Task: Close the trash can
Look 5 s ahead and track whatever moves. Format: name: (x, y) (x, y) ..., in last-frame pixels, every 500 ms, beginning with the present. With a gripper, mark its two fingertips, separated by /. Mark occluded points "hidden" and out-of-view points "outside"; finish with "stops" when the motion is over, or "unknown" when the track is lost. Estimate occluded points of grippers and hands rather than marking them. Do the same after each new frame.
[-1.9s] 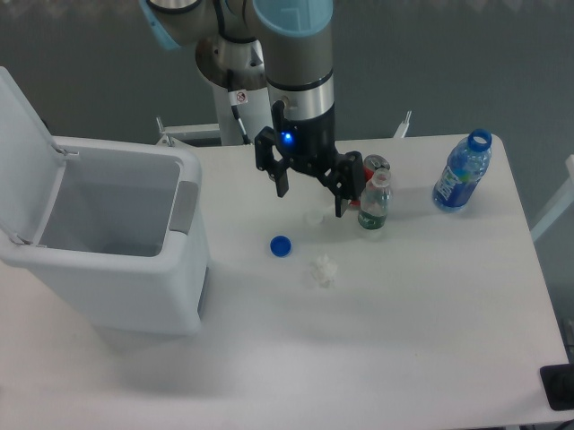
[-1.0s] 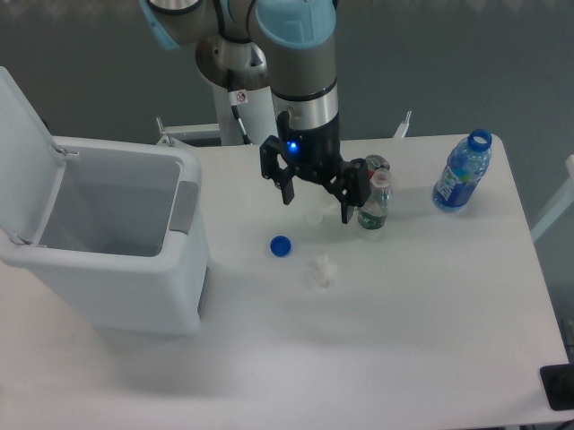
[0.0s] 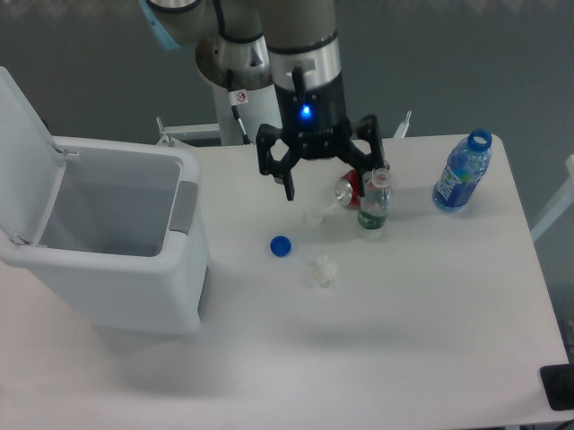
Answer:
gripper: (358, 190)/(292, 193) (348, 175)/(279, 188) (283, 170)/(216, 178) (168, 163)/(128, 158) (93, 121)/(61, 111) (57, 95)/(43, 90) outside outside outside outside outside

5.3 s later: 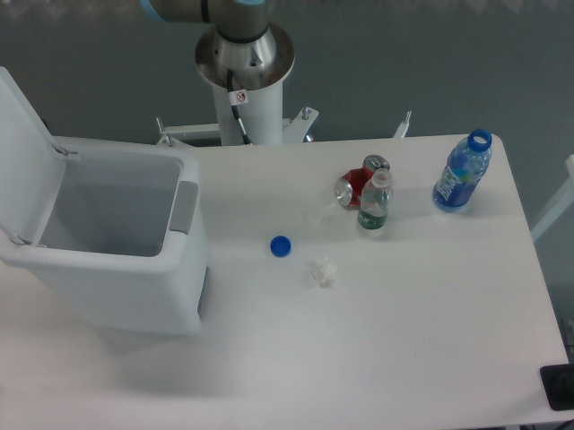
white trash can lid: (20, 159) (20, 159) (20, 159) (20, 159) (21, 159) (23, 159) (34, 161) (45, 164) (54, 171) (63, 177) (72, 185)
gripper: outside outside outside outside outside outside outside outside (15, 148)/(3, 141) (42, 156)/(30, 149) (71, 164)/(59, 158)

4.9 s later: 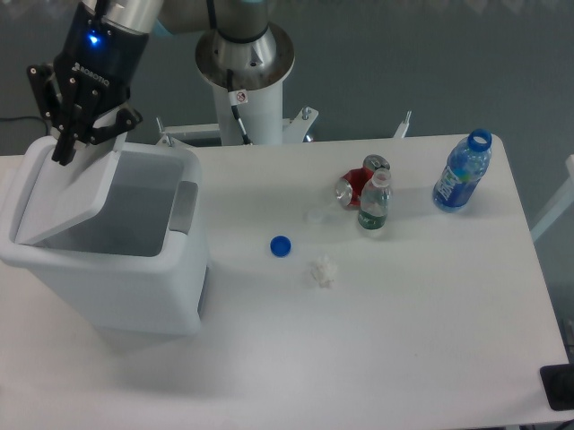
white trash can lid: (70, 183) (78, 189) (84, 192) (88, 194) (91, 195) (91, 196) (92, 197) (93, 197) stops
gripper: (68, 163)/(56, 157) (91, 168)/(79, 162) (128, 178)/(116, 174) (142, 181)/(128, 177) (151, 185)/(139, 182) (152, 188)/(140, 184) (154, 193)/(142, 190) (156, 198)/(143, 194) (163, 200)/(151, 197) (167, 203)/(155, 200) (169, 209)/(157, 205)

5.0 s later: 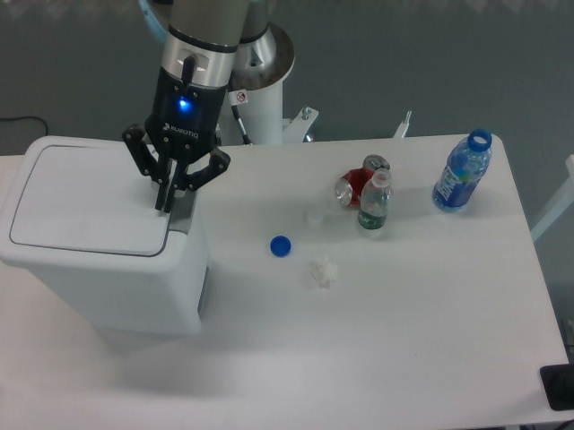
gripper: (169, 209)/(157, 205) (170, 211)/(158, 207) (171, 212)/(159, 209) (171, 213)/(159, 209) (171, 212)/(159, 208) (170, 212)/(159, 208) (169, 212)/(158, 208) (170, 212)/(158, 208) (168, 208)/(156, 204) (164, 201)/(150, 196) (252, 181)/(186, 166)

